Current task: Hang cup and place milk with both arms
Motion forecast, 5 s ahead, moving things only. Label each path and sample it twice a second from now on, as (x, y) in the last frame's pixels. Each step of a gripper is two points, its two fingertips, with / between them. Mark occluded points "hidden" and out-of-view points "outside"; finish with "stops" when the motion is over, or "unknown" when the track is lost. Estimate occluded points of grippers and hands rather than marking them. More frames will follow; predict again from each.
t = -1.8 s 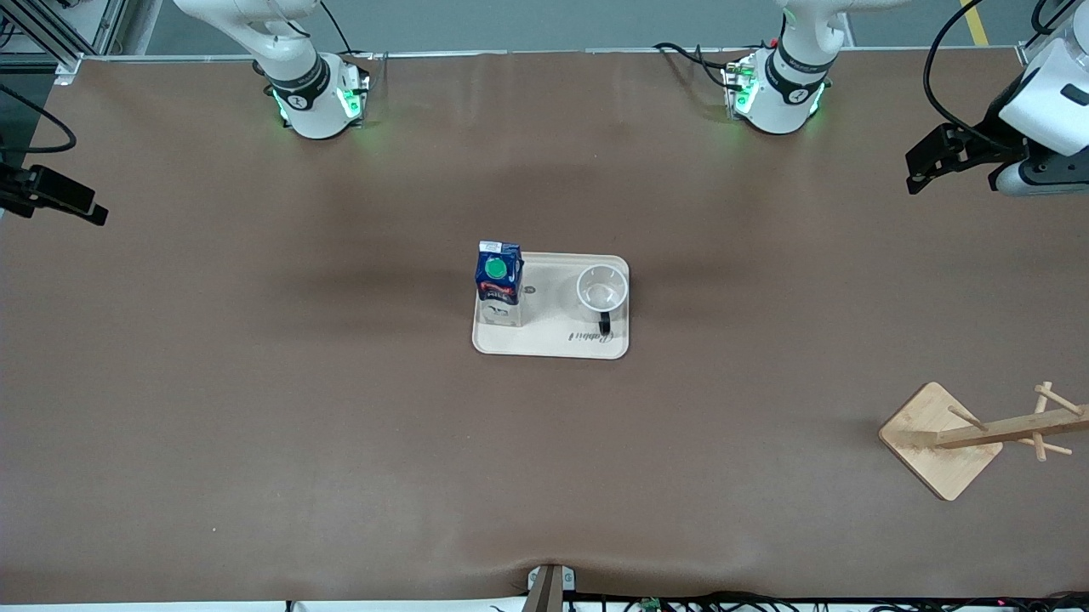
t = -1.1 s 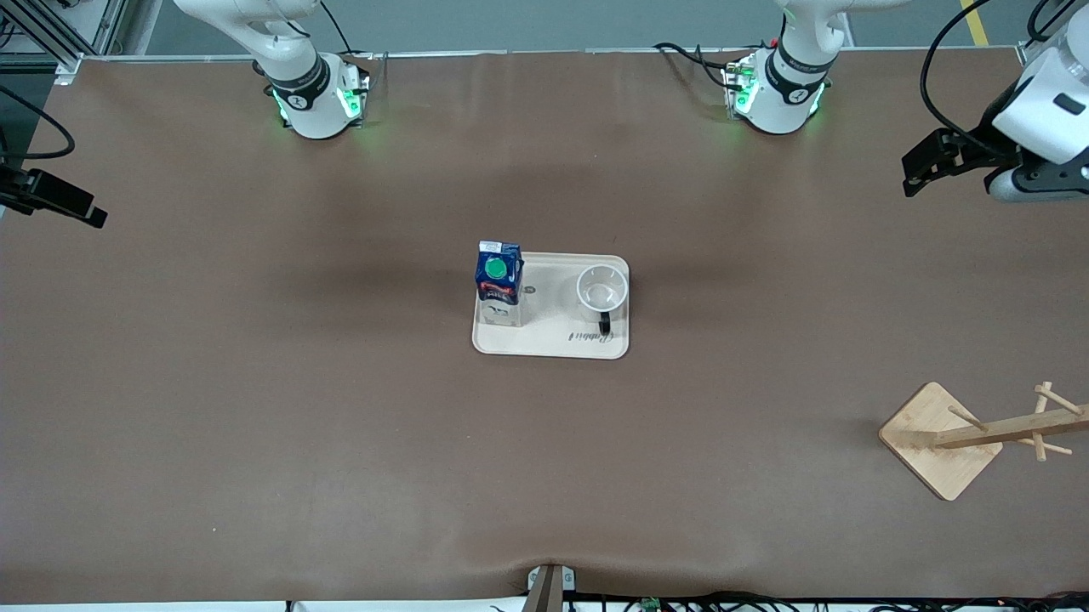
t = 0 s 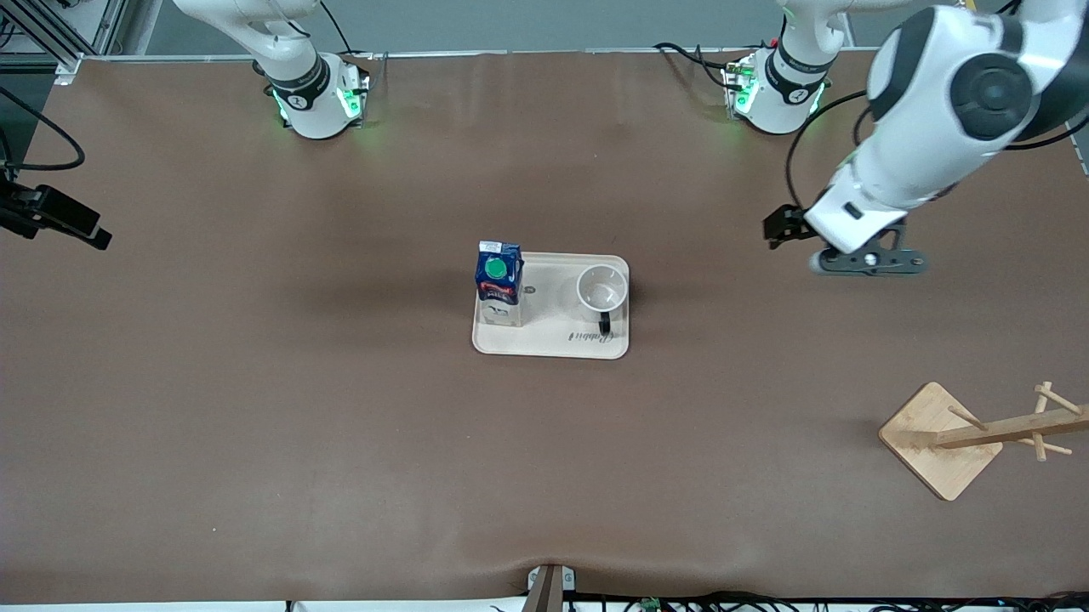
white smiley mug with black handle: (601, 291) (601, 291) (601, 291) (599, 291) (598, 291) (599, 302) (637, 326) (767, 346) (885, 348) (949, 338) (987, 334)
blue and white milk carton: (499, 282) (499, 282) (499, 282) (499, 282) (499, 282) (499, 282) (499, 282) (499, 282) (499, 283) (495, 286) (449, 295)
robot's left gripper: (773, 243)/(831, 245) (691, 266)/(742, 261) (630, 279)/(668, 270) (608, 283)/(635, 276) (610, 283)/(621, 281) (613, 292)/(616, 291) (645, 321)/(648, 320) (788, 332)/(790, 330) (909, 341)/(912, 340) (978, 331)/(981, 331) (1011, 331)/(1014, 331)
robot's right gripper: (39, 233)/(105, 243) (37, 225)/(102, 237) (54, 226)/(119, 236) (59, 242)/(123, 252) (103, 265)/(166, 272) (166, 285)/(227, 288) (309, 270)/(364, 276) (438, 249)/(490, 258) (477, 251)/(526, 260) (487, 261)/(522, 269) (430, 267)/(464, 280)

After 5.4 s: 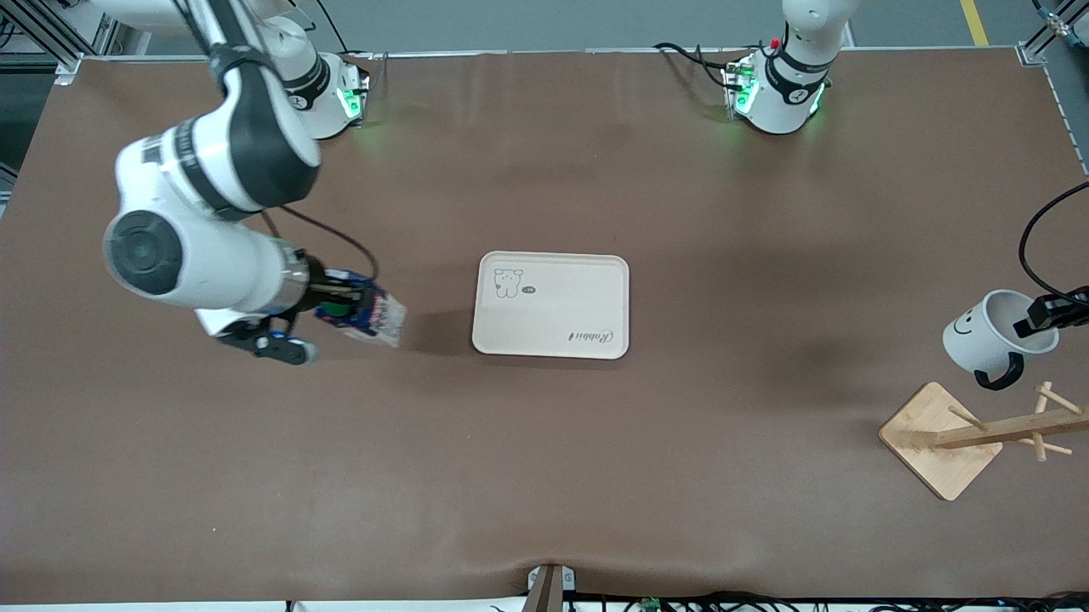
white smiley mug with black handle: (997, 335) (1009, 335) (1017, 340) (1026, 350) (1026, 353) (1030, 368) (1014, 411) (1015, 413) (1019, 398) stops
blue and white milk carton: (361, 309) (245, 315) (226, 304) (230, 303) (230, 303) (230, 302) (231, 301) (232, 300) (237, 292) stops
robot's left gripper: (1018, 331)/(1021, 331) (1029, 331)/(1032, 331) (1039, 338)/(1041, 338) (1043, 347)/(1046, 347) (1044, 350)/(1046, 350) (1055, 355)/(1057, 355) (1056, 357)/(1087, 358) (1031, 325)/(1079, 321) (993, 291)/(1055, 285) (976, 273)/(1047, 269) (976, 248)/(1055, 244)
robot's right gripper: (329, 286)/(365, 296) (206, 299)/(239, 302) (179, 290)/(209, 293) (190, 287)/(219, 290) (191, 287)/(220, 290) (189, 286)/(222, 290) (189, 285)/(226, 289) (187, 284)/(228, 289) stops

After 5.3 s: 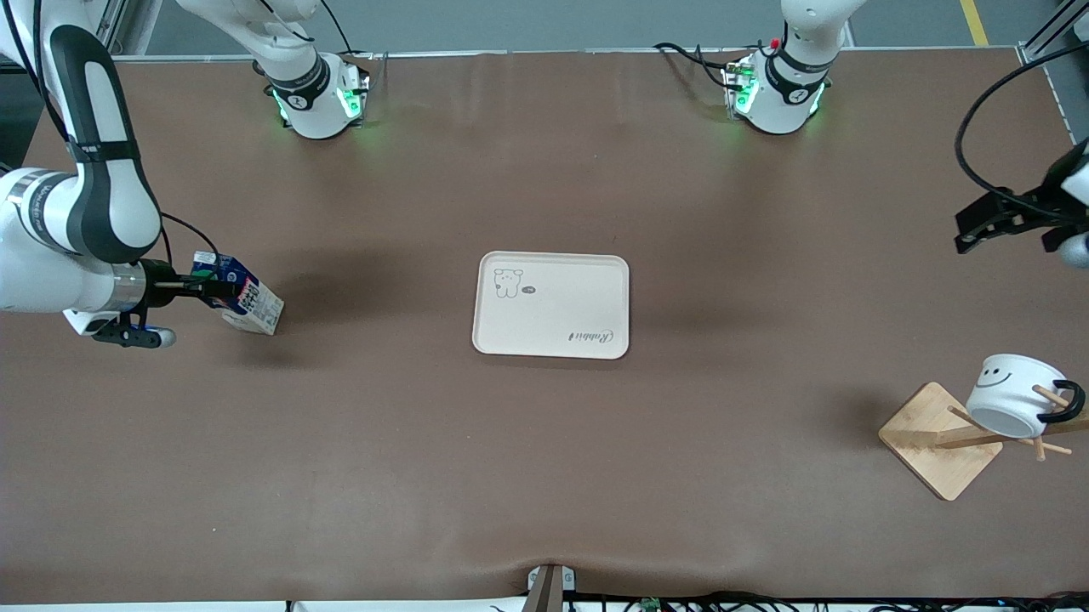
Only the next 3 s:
robot's left gripper: (959, 246)/(1038, 245) (937, 226)/(1014, 224) (914, 198)/(988, 198) (916, 189)/(988, 189) (910, 181)/(983, 180) stops
robot's right gripper: (195, 284)/(236, 288) (178, 297)/(221, 300) (77, 350)/(137, 347) (7, 374)/(87, 367) outside/(79, 236) (55, 185)/(126, 175) (13, 198)/(89, 191)

